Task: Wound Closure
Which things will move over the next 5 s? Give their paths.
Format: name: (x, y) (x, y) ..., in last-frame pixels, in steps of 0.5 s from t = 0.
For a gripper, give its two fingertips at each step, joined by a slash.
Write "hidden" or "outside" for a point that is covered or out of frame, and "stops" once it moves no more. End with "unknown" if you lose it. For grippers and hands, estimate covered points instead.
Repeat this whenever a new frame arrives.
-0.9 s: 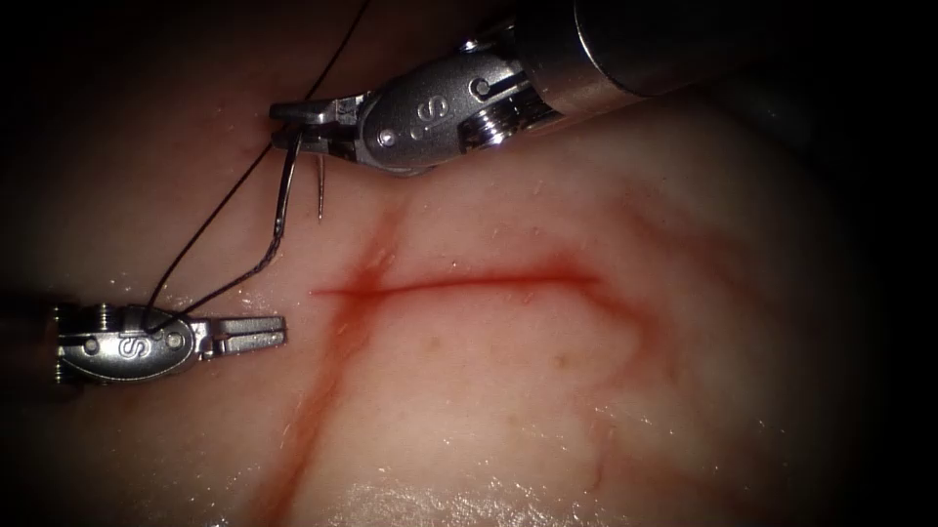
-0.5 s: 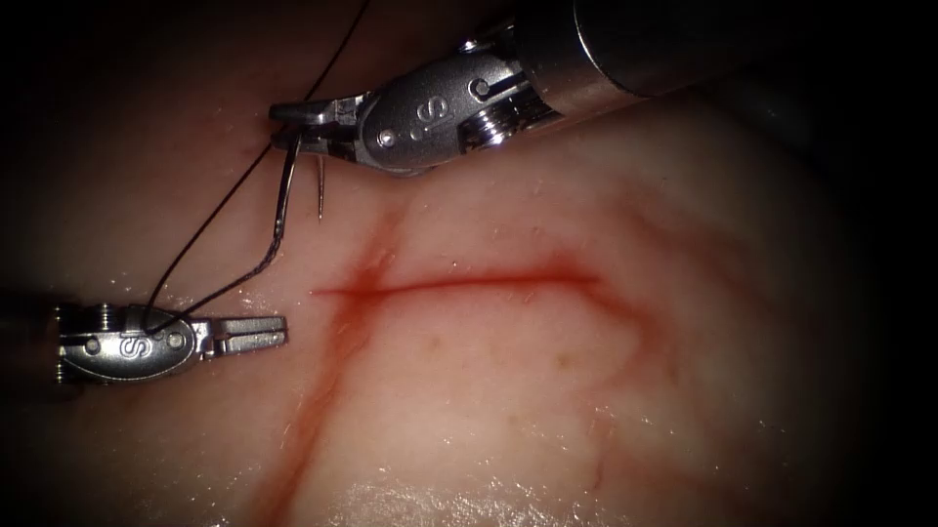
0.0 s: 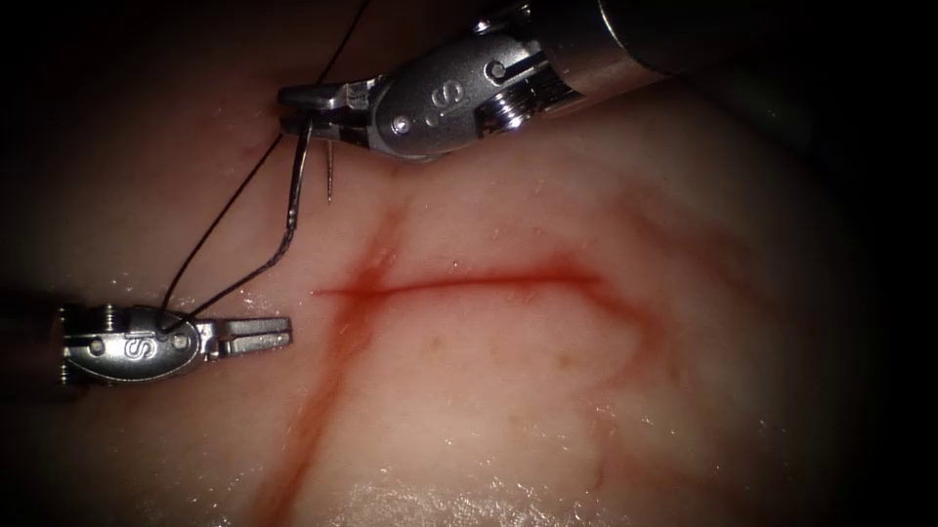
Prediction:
curved suture needle: (302, 187) (322, 202) (343, 216) (358, 231) (355, 249) (351, 267) (349, 287) (349, 307) (355, 285) (362, 263) (357, 228)
black suture thread: (251, 183) (255, 188) (260, 193) (264, 199) (264, 208) (265, 217) (265, 224) (264, 227) (259, 210) (255, 193) (257, 176)
left gripper: (290, 324)/(292, 340) (318, 328)/(320, 344) (347, 333)/(348, 348) (369, 338)/(371, 352) (369, 344)/(370, 358) stops
right gripper: (280, 95)/(283, 124) (299, 110)/(302, 139) (318, 124)/(321, 153) (332, 140)/(335, 167) (328, 157)/(331, 183) (325, 175)/(326, 200) (324, 199)/(325, 222) (328, 233)/(328, 255) (336, 212)/(335, 236) (343, 192)/(342, 217) (335, 169)/(332, 189)

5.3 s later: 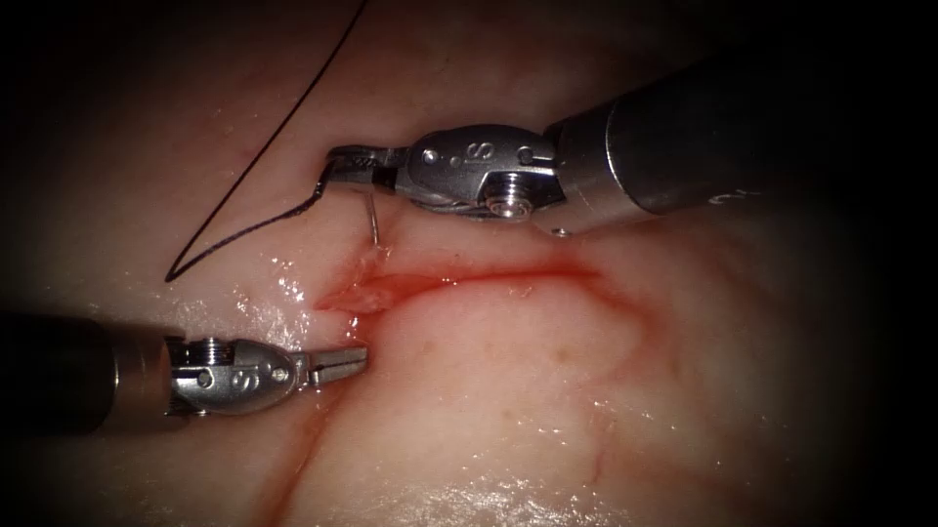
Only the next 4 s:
curved suture needle: (353, 206) (368, 205) (368, 237) (364, 259) (374, 239) (368, 238) (369, 236) (366, 227) (362, 218)
black suture thread: (258, 165) (287, 122) (276, 132) (270, 150) (280, 132) (271, 135) (276, 133) (281, 114) (284, 100)
right gripper: (330, 155)/(327, 173) (331, 155)/(322, 168) (342, 198)/(334, 208) (351, 214)/(339, 233) (396, 165)/(368, 227) (383, 133)/(356, 196) (352, 131)/(331, 180) (337, 139)/(326, 157) (339, 141)/(327, 154)

